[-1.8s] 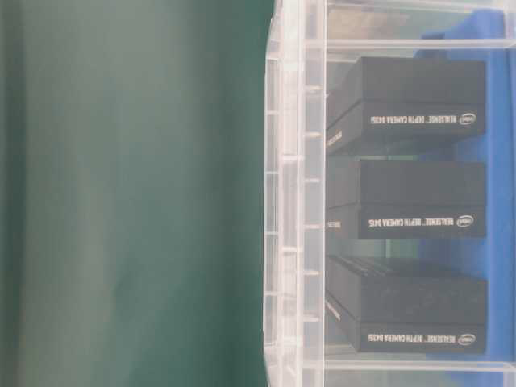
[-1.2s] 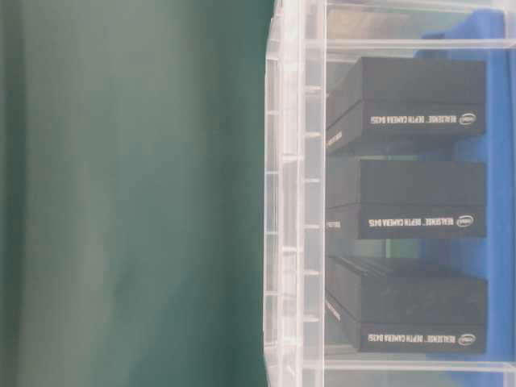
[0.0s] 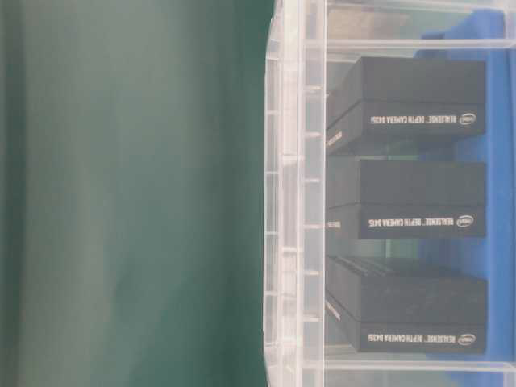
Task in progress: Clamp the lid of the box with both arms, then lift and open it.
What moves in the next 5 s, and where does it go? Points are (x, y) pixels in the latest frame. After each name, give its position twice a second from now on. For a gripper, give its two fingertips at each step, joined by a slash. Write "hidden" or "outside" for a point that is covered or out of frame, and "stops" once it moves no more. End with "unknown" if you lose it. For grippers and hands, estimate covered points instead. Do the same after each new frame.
clear plastic box lid: (284, 205) (284, 205) (284, 205) (284, 205) (284, 205) (284, 205) (283, 205) (278, 205) (257, 205) (228, 204) (213, 202)
right gripper: outside outside outside outside outside (310, 1)/(302, 3) (311, 1)/(302, 4) (308, 2)/(301, 5) (296, 2)/(290, 5) (276, 1)/(271, 4) outside

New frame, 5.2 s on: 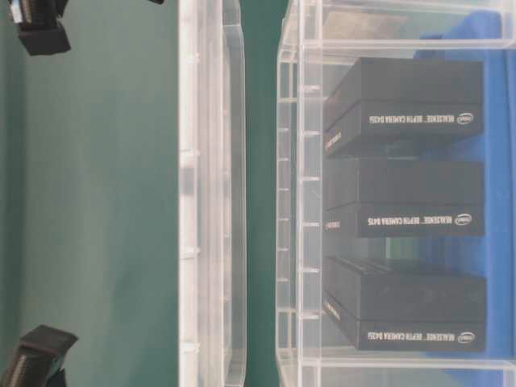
clear plastic box lid: (210, 202) (198, 199) (205, 200) (220, 202) (272, 202) (425, 202) (506, 202) hidden hidden hidden hidden

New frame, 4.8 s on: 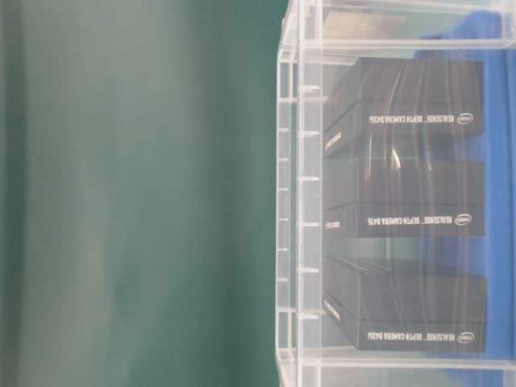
right gripper: outside outside outside outside outside outside outside outside (189, 19)/(199, 15) (196, 20)/(206, 16) (203, 23)/(214, 18)

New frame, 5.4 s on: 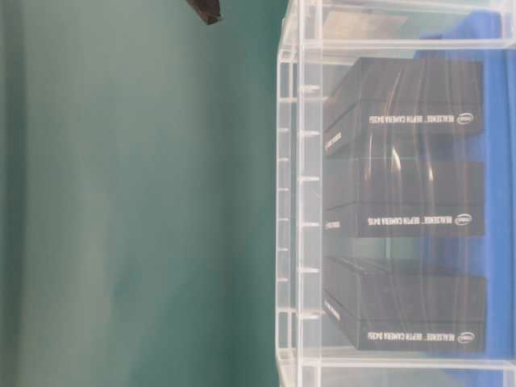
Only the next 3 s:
right gripper: (209, 24)/(219, 19) (217, 20)/(227, 15) (217, 20)/(228, 15) (219, 22)/(229, 17) stops

